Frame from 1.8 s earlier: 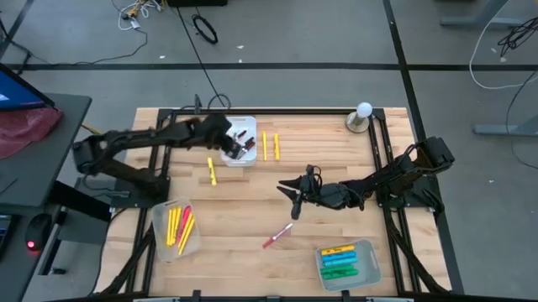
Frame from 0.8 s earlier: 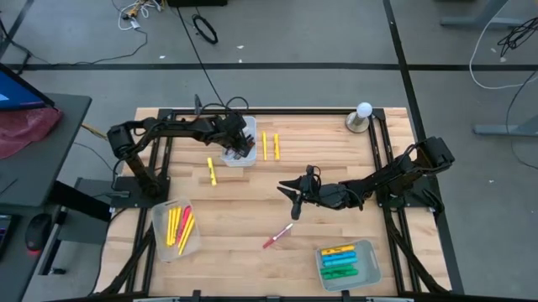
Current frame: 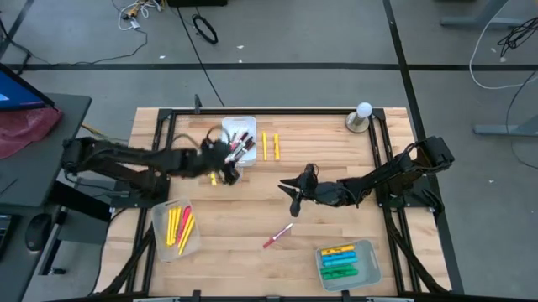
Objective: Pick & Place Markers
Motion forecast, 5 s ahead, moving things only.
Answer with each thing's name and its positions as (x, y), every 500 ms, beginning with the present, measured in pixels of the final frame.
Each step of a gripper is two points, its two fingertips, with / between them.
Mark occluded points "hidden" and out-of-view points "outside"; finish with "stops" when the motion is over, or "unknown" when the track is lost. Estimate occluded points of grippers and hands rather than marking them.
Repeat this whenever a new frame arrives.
thin yellow marker: (265, 146) (265, 146) (265, 146) (264, 145) (264, 141) (264, 152) (260, 175) (257, 197) (232, 208) (207, 219) (187, 228)
orange highlighter: (277, 147) (277, 147) (277, 147) (281, 146) (287, 144) (291, 142) (296, 141) (300, 139) (308, 137) (316, 135) (324, 133)
robot's left gripper: (233, 151)/(239, 158) (238, 171)/(243, 179) (238, 171)/(243, 179) (238, 171)/(243, 179) (238, 171)/(243, 179) (244, 179)/(248, 189) (264, 190)/(262, 202) (270, 197)/(268, 211) (266, 207)/(266, 209) (184, 223)/(186, 224) (180, 238)/(182, 239)
robot's right gripper: (278, 186)/(280, 181) (264, 168)/(269, 161) (265, 157)/(270, 151) (273, 154)/(274, 153) (276, 152)/(277, 152) (278, 155)/(279, 154) (273, 197)/(273, 196) (270, 201)/(270, 200) stops

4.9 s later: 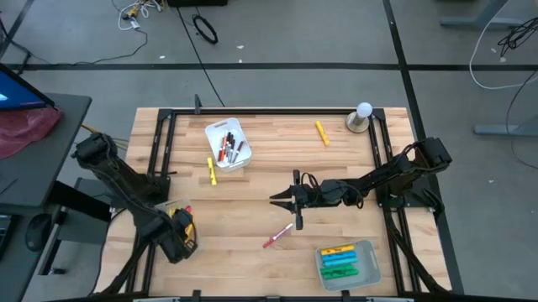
orange highlighter: (322, 133) (331, 131) (340, 129) (346, 128) hidden hidden hidden hidden (324, 164) (342, 223) (362, 258)
robot's left gripper: (178, 239)/(180, 240) (176, 236)/(181, 240) (181, 233)/(188, 242) (219, 215)/(217, 229) (222, 206)/(224, 222) (226, 210)/(227, 226) (226, 211)/(227, 226) (226, 210)/(227, 226) (226, 209)/(227, 225) (225, 207)/(228, 222) (226, 204)/(228, 219)
robot's right gripper: (270, 202)/(270, 198) (275, 188)/(276, 184) (307, 154)/(310, 151) (333, 138)/(343, 134) (343, 134)/(352, 131) (343, 134)/(350, 132) (341, 140)/(347, 138) (342, 140)/(344, 139) (325, 165)/(327, 163) (356, 233)/(356, 230) (386, 272)/(384, 268)

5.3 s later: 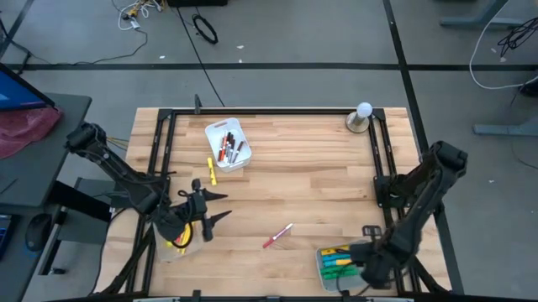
orange highlighter: (351, 261) (342, 257) stops
robot's left gripper: (228, 197)/(232, 211) (229, 194)/(233, 208) (230, 196)/(233, 211) (246, 202)/(250, 216) (260, 226)/(257, 241) (264, 222)/(261, 239) (269, 222)/(268, 240) (282, 228)/(283, 247) (277, 229)/(281, 247) (273, 224)/(278, 240) (267, 221)/(272, 233)
robot's right gripper: (370, 264)/(369, 260) (353, 260)/(353, 254) (348, 265)/(348, 255) (303, 220)/(305, 213) (298, 221)/(299, 214) (298, 221)/(299, 214) (297, 223)/(299, 217) (299, 237)/(300, 230) (301, 241)/(301, 234) stops

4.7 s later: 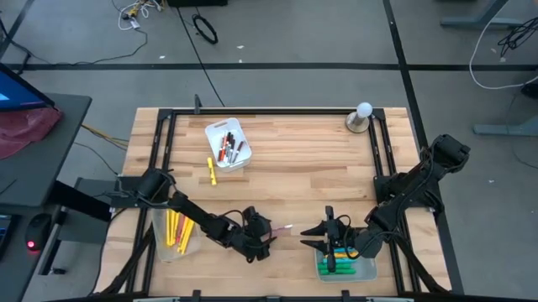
red and white pen: (275, 232) (270, 229) (266, 226) (254, 203) (235, 159) hidden hidden hidden (237, 150) stops
robot's left gripper: (270, 221)/(276, 237) (267, 223)/(270, 231) (267, 229)/(268, 231) (250, 211)/(251, 213) (233, 163)/(235, 165) (222, 151)/(224, 151) (225, 152)/(228, 153) (225, 147)/(234, 152) (222, 161)/(231, 168) (222, 186)/(230, 191) (200, 183)/(215, 188)

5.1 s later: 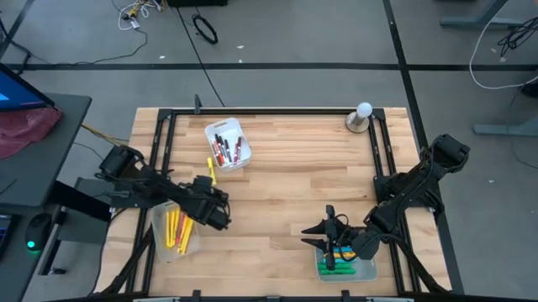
yellow highlighter: (212, 171) (212, 171) (212, 171) (212, 171) (211, 171) (205, 172) (205, 173) (236, 182) (287, 221) (296, 229) (295, 233)
robot's left gripper: (198, 184)/(214, 188) (206, 182)/(221, 185) (206, 182)/(221, 184) (205, 175)/(220, 176) (205, 177)/(219, 178) (207, 178)/(211, 178) (187, 172)/(191, 173) (232, 175)/(235, 178) (285, 223)/(286, 228) (290, 229)/(290, 234) (290, 229)/(290, 235)
robot's right gripper: (301, 239)/(302, 232) (301, 239)/(301, 232) (301, 239)/(301, 232) (301, 239)/(301, 232) (301, 239)/(301, 232) (301, 239)/(301, 232) (301, 239)/(301, 232) (301, 239)/(301, 232) (300, 241)/(300, 232) (298, 238)/(299, 222) (299, 238)/(299, 229)

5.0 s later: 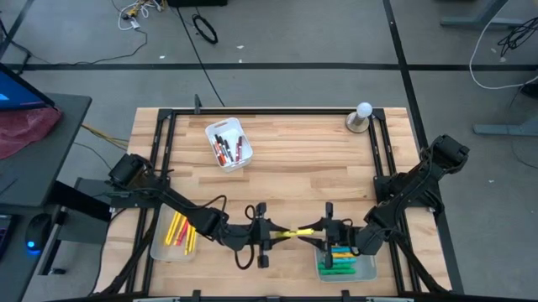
yellow highlighter: (295, 233) (298, 237) (340, 249) hidden hidden hidden hidden (343, 266) stops
robot's left gripper: (290, 229)/(290, 235) (290, 226)/(291, 238) (289, 219)/(292, 237) (290, 216)/(293, 233) (291, 216)/(293, 233) (290, 216)/(293, 233) (290, 216)/(293, 233) (291, 213)/(294, 230) stops
robot's right gripper: (299, 238)/(299, 229) (301, 241)/(301, 237) (335, 246)/(335, 243) (354, 261)/(354, 258) (346, 257)/(346, 251) (340, 261)/(339, 255) (334, 246)/(333, 242) (329, 215)/(329, 215) (343, 193)/(343, 192) (339, 184)/(339, 184) (337, 177)/(337, 176)

